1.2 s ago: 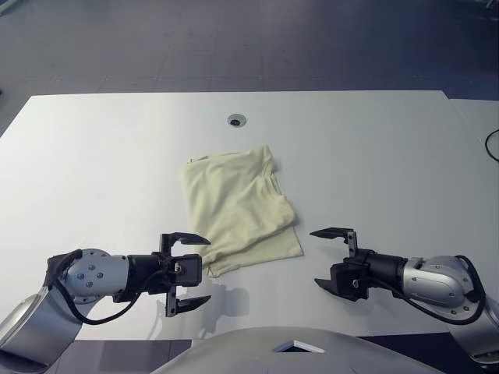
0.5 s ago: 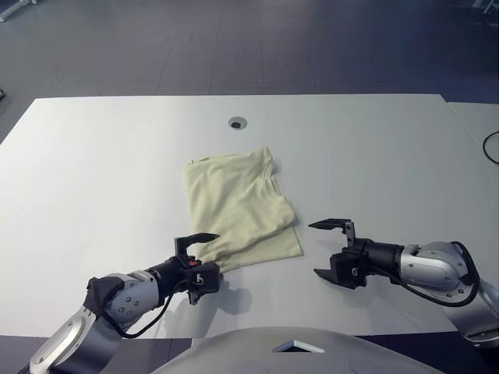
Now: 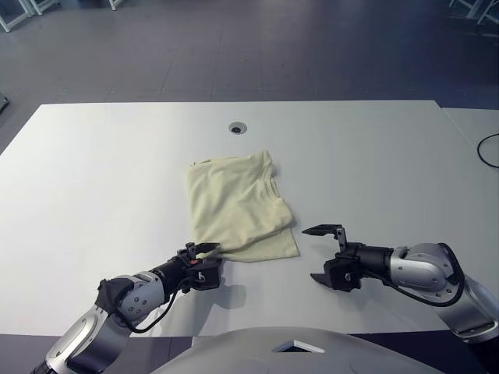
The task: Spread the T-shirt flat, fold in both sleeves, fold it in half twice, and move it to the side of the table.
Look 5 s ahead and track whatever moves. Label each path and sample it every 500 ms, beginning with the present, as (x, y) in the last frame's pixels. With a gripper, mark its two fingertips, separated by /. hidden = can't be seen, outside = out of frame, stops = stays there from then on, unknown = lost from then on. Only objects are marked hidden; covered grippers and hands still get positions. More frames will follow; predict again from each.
pale yellow T-shirt: (238, 209) (238, 209) (235, 211) (237, 211) (235, 213) (236, 214) (239, 218) (251, 227) (249, 239) (244, 229) (243, 226)
left gripper: (221, 245)/(219, 265) (221, 249)/(220, 254) (221, 254)/(220, 258) (223, 254)/(222, 258) (221, 256)/(219, 261) (222, 258)/(221, 263) (223, 258)/(221, 264) (216, 258)/(215, 264) (212, 247)/(214, 256) (210, 210)/(214, 220) (212, 199)/(215, 205)
right gripper: (301, 232)/(310, 273) (285, 217)/(292, 256) (278, 207)/(288, 245) (278, 226)/(288, 244) (279, 222)/(287, 238) (277, 230)/(282, 235) (277, 241)/(281, 244) (292, 253)/(294, 258) (303, 246)/(306, 257) (290, 209)/(290, 221) (281, 198)/(280, 206)

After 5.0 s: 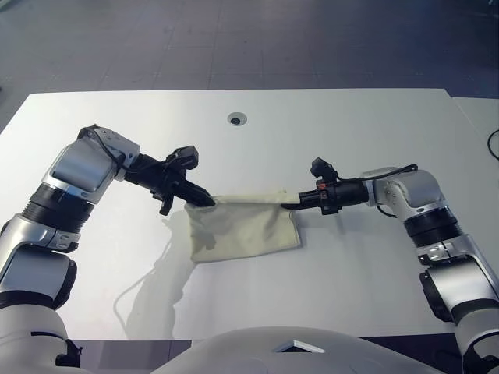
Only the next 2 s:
pale yellow T-shirt: (243, 226) (243, 224) (243, 224) (257, 209) (324, 177)
left gripper: (212, 199)/(215, 205) (204, 162)/(210, 172) (199, 132)/(219, 149) (199, 121)/(225, 141) (169, 108)/(208, 120)
right gripper: (281, 198)/(280, 206) (290, 167)/(284, 172) (250, 188)/(247, 215) (260, 191)/(256, 224) (337, 169)/(313, 189)

